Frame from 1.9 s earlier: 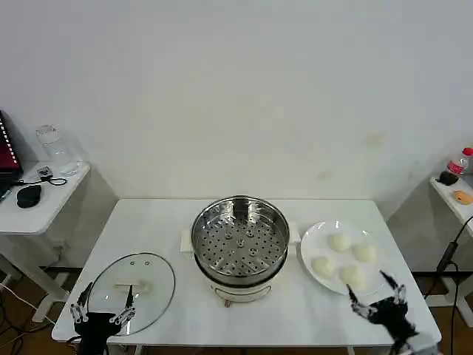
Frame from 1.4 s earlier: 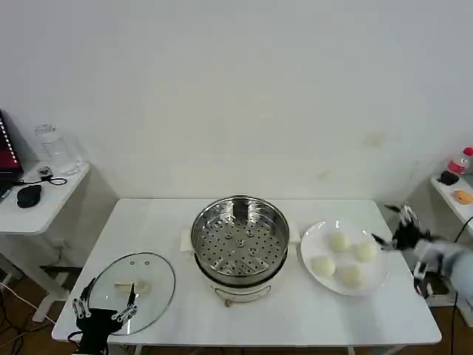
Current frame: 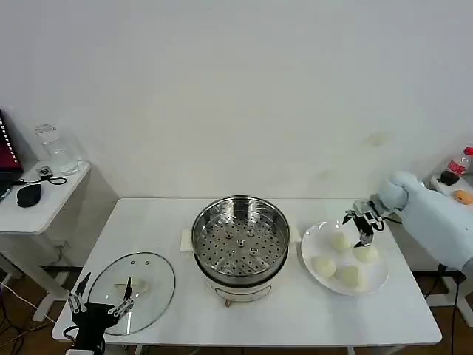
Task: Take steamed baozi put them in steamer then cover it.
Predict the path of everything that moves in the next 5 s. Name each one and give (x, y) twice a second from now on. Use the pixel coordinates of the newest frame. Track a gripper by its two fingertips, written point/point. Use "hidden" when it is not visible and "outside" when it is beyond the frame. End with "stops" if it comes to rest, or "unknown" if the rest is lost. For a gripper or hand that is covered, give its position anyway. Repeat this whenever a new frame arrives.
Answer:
white baozi: (339, 242) (339, 242) (340, 242) (341, 239) (337, 215) (304, 190) (259, 190) (235, 210) (234, 216) stops
robot's left gripper: (95, 270)/(131, 274) (95, 270)/(131, 274) (95, 270)/(130, 274) (95, 269)/(130, 273) (97, 268)/(132, 272) (94, 267)/(129, 271) (88, 267)/(124, 271) (83, 270)/(119, 273) (83, 271)/(119, 273) (83, 270)/(119, 273) (90, 267)/(126, 271)
robot's right gripper: (350, 250)/(340, 230) (346, 253)/(336, 234) (345, 253)/(338, 238) (345, 249)/(338, 234) (341, 217)/(334, 202) (301, 185)/(291, 169) (250, 206)/(236, 192) (242, 221)/(226, 212) (243, 222)/(226, 216) (247, 218)/(225, 212) (273, 200)/(252, 185)

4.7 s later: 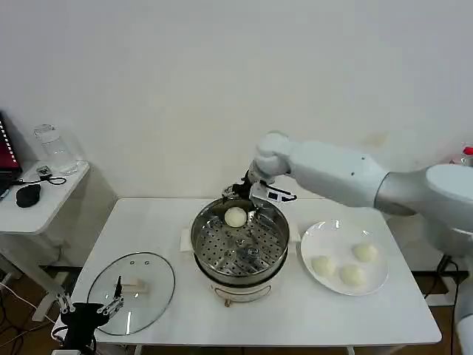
white baozi: (323, 266) (323, 266) (323, 266) (323, 266) (323, 266) (323, 266) (323, 258) (320, 225) (280, 197) (236, 217) (221, 235)
robot's left gripper: (84, 270)/(121, 272) (94, 262)/(130, 267) (99, 262)/(134, 268) (96, 264)/(132, 269) (92, 266)/(128, 270) (92, 266)/(128, 270) (93, 265)/(129, 269) (99, 260)/(135, 266) (95, 251)/(131, 256) (86, 245)/(123, 250) (84, 244)/(121, 248)
robot's right gripper: (248, 211)/(226, 203) (302, 210)/(283, 192) (337, 254)/(323, 231) (341, 276)/(329, 253) (331, 279)/(321, 257) (325, 279)/(315, 259) (326, 272)/(319, 255) (319, 224)/(311, 206) (268, 207)/(259, 188) (231, 241)/(224, 222) (219, 249)/(214, 231)

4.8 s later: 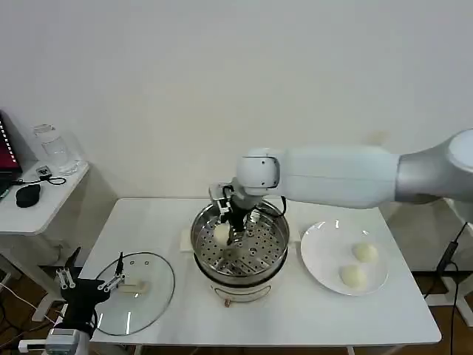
white baozi: (224, 234) (216, 237) stops
white baozi: (353, 276) (353, 276) (353, 276) (353, 276) (353, 276) (353, 276) (353, 276) (352, 275) (352, 274) (342, 238) (320, 207)
robot's left gripper: (84, 245)/(122, 249) (83, 244)/(121, 247) (85, 244)/(122, 248) (96, 245)/(132, 250) (108, 250)/(143, 257) (110, 258)/(144, 265) (107, 261)/(141, 267) (104, 260)/(139, 267) (104, 261)/(139, 267) (104, 258)/(139, 265) (102, 256)/(137, 262)
robot's right gripper: (223, 248)/(217, 229) (214, 252)/(210, 230) (215, 248)/(211, 225) (267, 221)/(260, 196) (328, 233)/(321, 208) (364, 265)/(354, 240) (362, 282)/(351, 258) (358, 289)/(348, 266) (352, 286)/(346, 272) (354, 263)/(349, 248) (316, 209)/(309, 193)

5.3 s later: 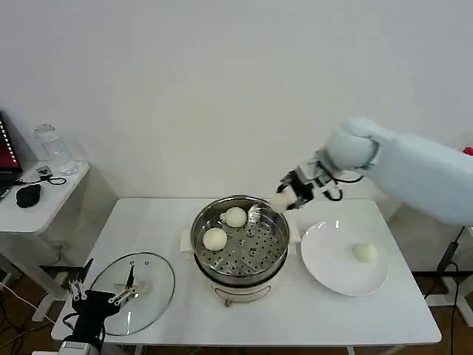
white baozi: (282, 201) (245, 238) (234, 259) stops
robot's left gripper: (98, 257)/(134, 262) (90, 257)/(127, 262) (86, 256)/(123, 260) (86, 255)/(123, 259) (88, 254)/(125, 259) (93, 250)/(129, 256) (102, 245)/(137, 252) (100, 247)/(134, 254) (96, 250)/(131, 256) stops
robot's right gripper: (278, 216)/(269, 202) (249, 251)/(236, 240) (241, 268)/(225, 260) (248, 274)/(223, 264) (252, 264)/(227, 253) (283, 217)/(265, 197) (344, 219)/(334, 195) (368, 243)/(361, 220) (373, 260)/(368, 238) (365, 263)/(361, 242) (364, 262)/(361, 246)

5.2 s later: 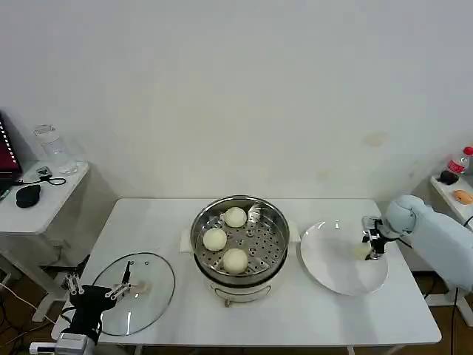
white baozi: (364, 251) (346, 221) (317, 207) (270, 219) (254, 228) (258, 233) stops
robot's left gripper: (94, 252)/(129, 258) (96, 252)/(131, 258) (96, 246)/(131, 252) (94, 243)/(129, 249) (93, 243)/(128, 248) (92, 243)/(127, 248) (92, 244)/(127, 249) (93, 243)/(128, 248) (93, 244)/(128, 249) (94, 245)/(128, 250) (98, 242)/(128, 253)
robot's right gripper: (364, 261)/(361, 246) (359, 237)/(356, 220) (302, 207)/(296, 188) (256, 228)/(252, 209) (253, 245)/(250, 227) (257, 246)/(255, 228) (258, 250)/(255, 227) (256, 239)/(254, 215) (250, 203)/(256, 178) (271, 165)/(291, 143) (351, 188)/(380, 180)

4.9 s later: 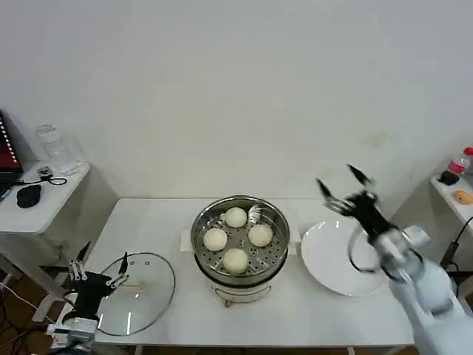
round glass lid: (132, 294) (132, 294) (132, 294) (132, 294) (130, 292) (127, 286) (123, 281) (122, 260) (122, 228) (162, 219) (205, 220)
robot's left gripper: (95, 240)/(128, 249) (110, 261)/(129, 277) (125, 279)/(134, 297) (126, 271)/(132, 289) (127, 263)/(130, 277) (131, 267)/(131, 267) (127, 263)/(127, 263) (107, 243)/(107, 243) (116, 206)/(116, 206) (156, 192)/(156, 192) (201, 195)/(201, 195)
robot's right gripper: (325, 175)/(353, 165) (414, 220)/(450, 219) (437, 237)/outside (442, 245)/outside (444, 247)/outside (447, 247)/outside (446, 246)/outside (436, 245)/outside (418, 248)/(459, 249) (402, 252)/(441, 252) (392, 258)/(430, 257)

